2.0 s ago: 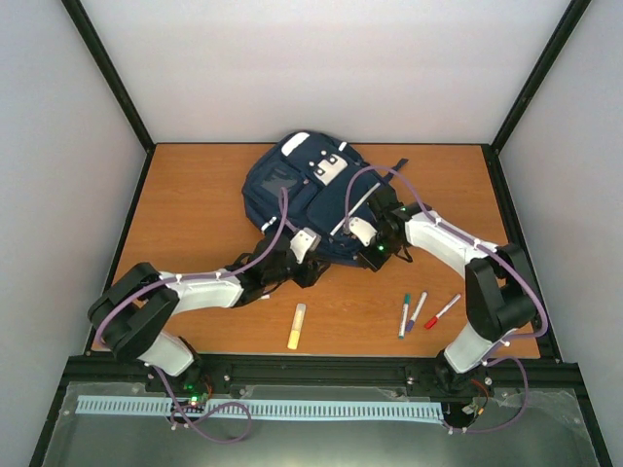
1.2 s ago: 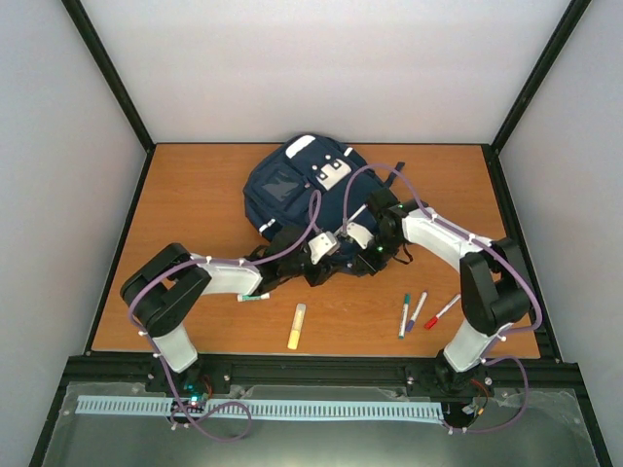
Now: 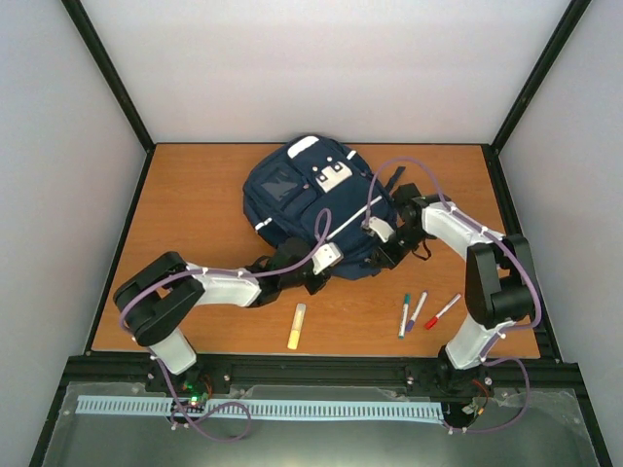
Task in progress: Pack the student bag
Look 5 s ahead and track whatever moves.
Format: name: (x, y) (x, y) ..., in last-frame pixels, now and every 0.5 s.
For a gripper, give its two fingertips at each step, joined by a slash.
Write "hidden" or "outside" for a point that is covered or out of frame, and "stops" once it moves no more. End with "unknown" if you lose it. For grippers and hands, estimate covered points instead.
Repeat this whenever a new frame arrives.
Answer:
navy blue backpack: (318, 205) (315, 207) (312, 209) (311, 212) (310, 216) stops
robot's left gripper: (334, 263)/(334, 263) (315, 260)/(315, 260) (296, 256)/(297, 257) (302, 251)/(314, 263) (328, 260)/(335, 269) (334, 266)/(336, 269) (331, 265)/(331, 265) (323, 267)/(323, 267) stops
robot's right gripper: (372, 267)/(373, 266) (384, 255)/(384, 255) (384, 252)/(385, 251) (354, 277)/(354, 276) (353, 279)/(353, 278) (353, 279)/(353, 279) (365, 271)/(366, 271) (376, 252)/(377, 252) (378, 242)/(379, 241) (376, 231)/(377, 230) (374, 233)/(384, 226)

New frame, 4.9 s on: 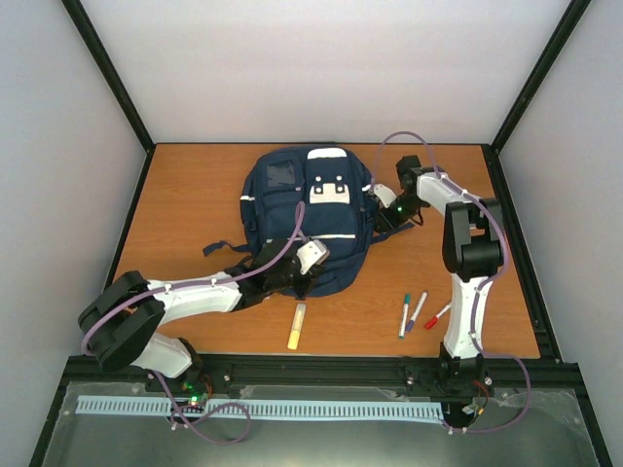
navy blue backpack: (309, 220) (309, 220) (309, 220) (309, 220) (309, 220) (309, 220) (309, 220) (309, 220) (319, 220) (335, 220) (334, 220)
robot's left gripper: (323, 268)/(323, 268) (320, 241)/(344, 262) (277, 218)/(312, 229) (244, 162)/(279, 145) (255, 152)/(289, 132) (241, 144)/(274, 128) (235, 185)/(273, 178) (220, 218)/(250, 203) (250, 227)/(276, 212) (257, 226)/(287, 217) (271, 270)/(297, 273)
robot's right gripper: (375, 230)/(380, 227) (371, 224)/(392, 207) (367, 239)/(386, 215) (365, 243)/(386, 220) (371, 241)/(395, 219) (372, 240)/(396, 219) (372, 238)/(398, 217) (371, 243)/(394, 219) (368, 249)/(389, 225) (373, 249)/(393, 221) (371, 263)/(372, 242)

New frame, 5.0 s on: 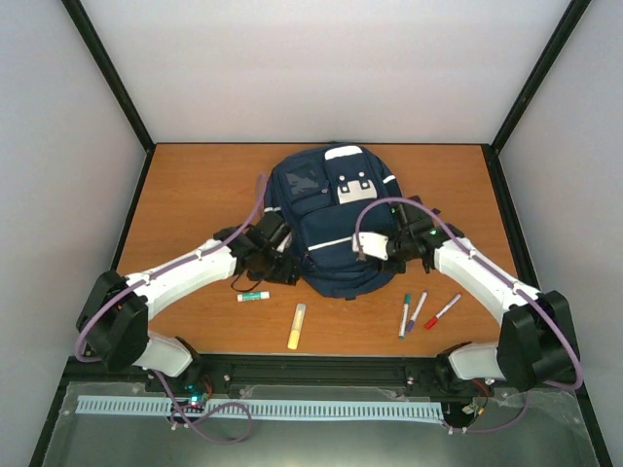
yellow highlighter: (297, 326) (297, 326) (297, 326) (296, 328) (295, 330) (290, 315) (289, 281) (306, 246) (319, 223) stops
robot's left gripper: (272, 273)/(298, 276) (271, 297)/(298, 300) (278, 303)/(304, 307) (285, 309)/(305, 313) (283, 322)/(302, 327) (287, 319)/(295, 321) (301, 269)/(309, 273) (311, 220)/(319, 220) (315, 222)/(319, 216) (311, 223)/(321, 206) (295, 244)/(309, 228)
robot's right gripper: (370, 265)/(371, 244) (360, 254)/(360, 247) (353, 226)/(353, 224) (343, 203)/(343, 201) (340, 202)/(341, 201) (339, 201)/(340, 200) (336, 198)/(336, 197) (332, 193)/(332, 192) stops

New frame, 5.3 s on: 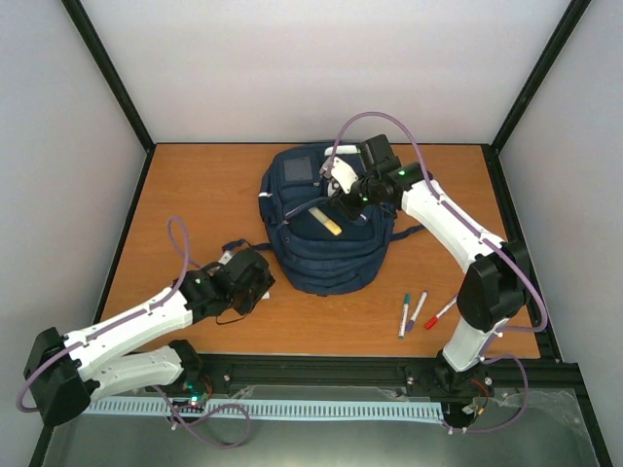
green and white glue stick: (253, 296) (253, 296) (253, 296) (257, 289) (269, 272) (298, 238) (309, 232) (317, 230) (320, 231) hidden hidden
robot's left gripper: (258, 292)/(271, 276) (246, 304)/(254, 289) (245, 301)/(251, 288) (256, 299)/(261, 290) (268, 271)/(272, 266) (304, 238)/(307, 233) (313, 231)/(317, 227) (314, 232)/(322, 220) (304, 247)/(317, 232) (287, 240)/(307, 244) (289, 225)/(311, 242)
robot's right gripper: (328, 204)/(329, 203) (328, 208)/(329, 207) (328, 209)/(328, 208) (327, 210)/(328, 209) (328, 210)/(328, 209) (327, 202)/(328, 201) (323, 200)/(324, 199) (323, 200)/(323, 200) (325, 213)/(326, 212) (335, 251)/(341, 238) (393, 256)/(413, 231)

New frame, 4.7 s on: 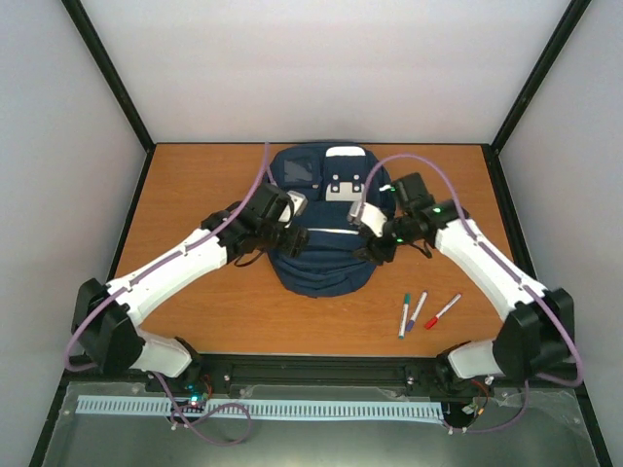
green-capped marker: (404, 315) (404, 315) (404, 315) (404, 315) (404, 315) (404, 315) (398, 315) (384, 306) (368, 286) hidden hidden
robot's left gripper: (286, 230)/(308, 240) (306, 237)/(323, 258) (307, 236)/(317, 252) (315, 234)/(319, 240) (323, 223)/(323, 223) (317, 214)/(318, 214) (316, 214)/(316, 214) (316, 214)/(316, 214) (313, 211)/(314, 212) (310, 209)/(311, 209) (308, 207)/(309, 207)
robot's right gripper: (354, 255)/(361, 236) (411, 254)/(430, 232) (410, 271)/(419, 253) (408, 291)/(413, 271) (406, 315)/(402, 294) (408, 312)/(401, 292) (403, 315)/(396, 298) (389, 313)/(388, 310) (363, 276)/(362, 272) (345, 241)/(345, 237) (338, 225)/(339, 213)

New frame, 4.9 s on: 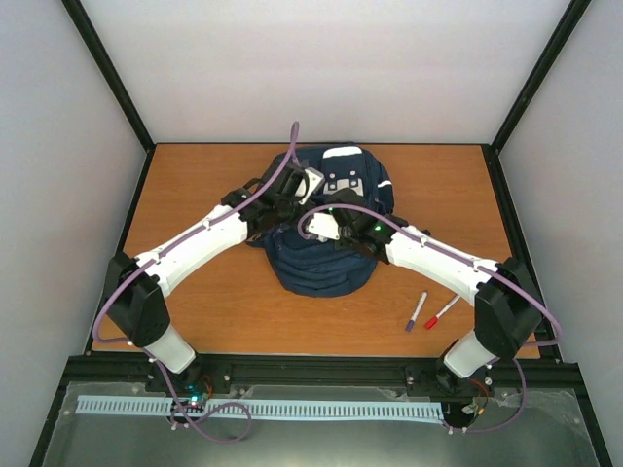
red-capped marker: (443, 311) (443, 311) (443, 311) (443, 311) (443, 313) (444, 313) hidden hidden hidden (283, 239) (298, 239)
robot's right gripper: (338, 225)/(339, 215) (345, 246)/(347, 234) (403, 295)/(404, 284) (446, 322)/(444, 306) (444, 318)/(441, 306) (446, 320)/(445, 317) (442, 300)/(441, 297) (377, 267)/(377, 265) (335, 231)/(335, 228) (334, 232)/(332, 222) (348, 267)/(347, 254)

